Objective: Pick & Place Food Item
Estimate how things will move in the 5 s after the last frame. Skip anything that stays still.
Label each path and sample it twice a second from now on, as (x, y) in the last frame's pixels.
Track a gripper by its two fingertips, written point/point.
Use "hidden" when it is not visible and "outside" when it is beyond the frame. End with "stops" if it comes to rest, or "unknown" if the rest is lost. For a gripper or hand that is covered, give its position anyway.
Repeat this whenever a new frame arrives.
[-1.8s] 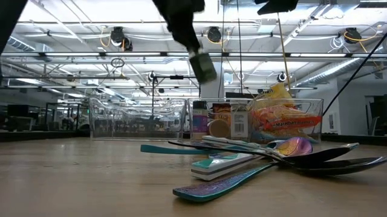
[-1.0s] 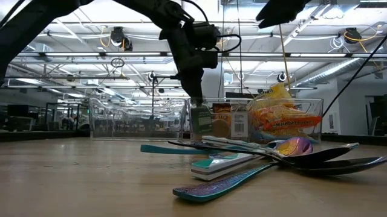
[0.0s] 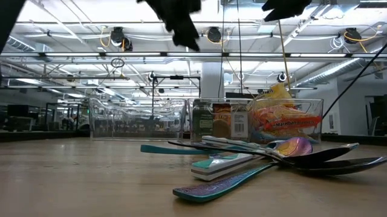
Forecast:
silver spoon: (283, 151) (283, 151) (283, 151) (283, 151) (283, 151) (283, 151) (283, 151) (283, 151) (283, 151) (281, 150) (273, 143)
small iridescent spoon: (215, 148) (215, 148) (215, 148) (215, 148) (215, 148) (215, 148) (215, 148) (215, 148) (215, 148) (213, 149) (206, 148)
black spoon: (291, 159) (291, 159) (291, 159) (291, 159) (291, 159) (291, 159) (291, 159) (291, 159) (291, 159) (292, 159) (302, 161)
smooth iridescent spoon: (254, 148) (254, 148) (254, 148) (254, 148) (254, 148) (254, 148) (254, 148) (254, 148) (254, 148) (256, 148) (262, 149)
ornate iridescent spoon: (251, 171) (251, 171) (251, 171) (251, 171) (251, 171) (251, 171) (251, 171) (251, 171) (251, 171) (252, 171) (279, 166)
teal plastic spoon: (203, 149) (203, 149) (203, 149) (203, 149) (203, 149) (203, 149) (203, 149) (203, 149) (203, 149) (207, 155) (226, 153)
spoon with white and teal handle: (237, 161) (237, 161) (237, 161) (237, 161) (237, 161) (237, 161) (237, 161) (237, 161) (237, 161) (237, 161) (245, 160)
robot's left gripper: (198, 51)/(197, 40) (190, 23)/outside (186, 37)/(172, 13) (189, 47)/(184, 27) (194, 33)/(190, 16) (194, 32)/(190, 15) (204, 66)/(199, 55) (222, 115)/(214, 118) (225, 127)/(219, 132) (219, 142)/(212, 146) (214, 145)/(212, 146)
robot's right gripper: (263, 10)/(265, 20) outside/(269, 6) (306, 8)/(285, 37) (331, 19)/(308, 40) (312, 44)/(299, 56) (297, 61)/(292, 67) (294, 63)/(292, 71) stops

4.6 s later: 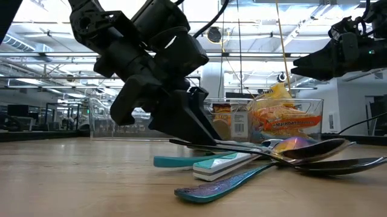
silver spoon: (280, 149) (271, 142) (245, 79) (191, 57) (155, 84) (149, 109) (148, 122) (148, 129) (148, 137) stops
small iridescent spoon: (213, 149) (204, 148) stops
black spoon: (293, 159) (304, 161) stops
smooth iridescent spoon: (256, 148) (264, 149) (266, 149) stops
ornate iridescent spoon: (252, 171) (286, 165) stops
teal plastic spoon: (209, 157) (230, 153) stops
spoon with white and teal handle: (237, 161) (247, 160) stops
robot's left gripper: (218, 142)/(212, 146) (214, 146)/(212, 146) (219, 89)/(218, 89) (162, 39)/(162, 39) (131, 94)/(131, 94) (135, 117)/(135, 118) (138, 118)/(139, 118) (138, 118)/(141, 118) (147, 89)/(153, 88) (167, 47)/(164, 32) (192, 98)/(184, 102)

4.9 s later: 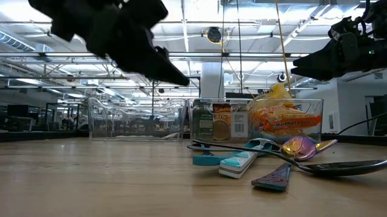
small iridescent spoon: (203, 148) (203, 148) (203, 148) (203, 148) (195, 148) (183, 128) (161, 74) (148, 88) (148, 107) (151, 123) (153, 136)
robot's left gripper: (189, 82)/(182, 79) (198, 128)/(192, 139) (206, 119)/(214, 116) (189, 148)/(210, 148) (184, 150)/(193, 152) (192, 130)/(192, 130) (173, 65)/(173, 65) (162, 79)/(162, 79) (153, 114)/(153, 114) (156, 117)/(157, 117) (164, 91)/(168, 92)

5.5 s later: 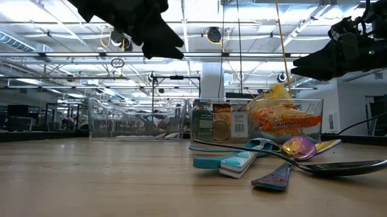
black spoon: (303, 161) (303, 161) (303, 161) (303, 161) (303, 161) (303, 161) (303, 161) (294, 153) (279, 109) (234, 67) (172, 42)
robot's left gripper: (183, 56)/(183, 45) (202, 70)/(191, 52) (200, 120)/(192, 111) (200, 120)/(189, 116) (189, 132)/(183, 123) (213, 124)/(205, 121) (215, 143)/(204, 146) (212, 144)/(209, 145) (210, 127)/(208, 127) (189, 53)/(188, 51) (147, 46)/(147, 44)

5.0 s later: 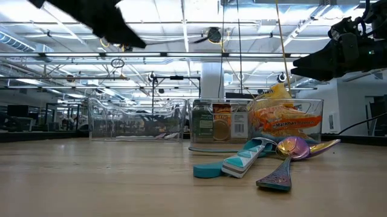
black spoon: (172, 42) (146, 76) (147, 94) (147, 113) (145, 128) (142, 135) stops
robot's left gripper: (147, 46)/(147, 44) (126, 75)/(127, 75) (122, 98)/(125, 98) (122, 115)/(125, 115) (120, 116)/(125, 115) (142, 78)/(147, 73) (165, 25)/(162, 9) outside (197, 62)/(177, 43) (193, 102)/(173, 95) (194, 101)/(175, 94)

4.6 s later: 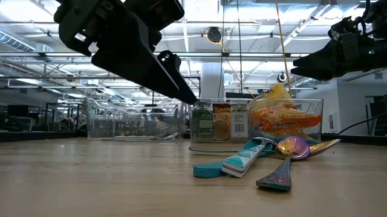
smooth iridescent spoon: (270, 150) (270, 150) (270, 150) (270, 150) (270, 150) (270, 150) (266, 148) (258, 142) (250, 137) (240, 147) (238, 149)
spoon with white and teal handle: (248, 157) (248, 157) (248, 157) (248, 157) (248, 157) (248, 157) (248, 157) (249, 155) (249, 154) (254, 156) (256, 157)
robot's left gripper: (194, 101)/(174, 94) (194, 101)/(175, 94) (194, 101)/(175, 93) (194, 101)/(175, 93) (190, 107)/(170, 108) (218, 131)/(208, 142) (216, 150)/(210, 158) (213, 154)/(213, 154) (210, 134)/(210, 134) (191, 120)/(191, 120) (214, 128)/(213, 129)

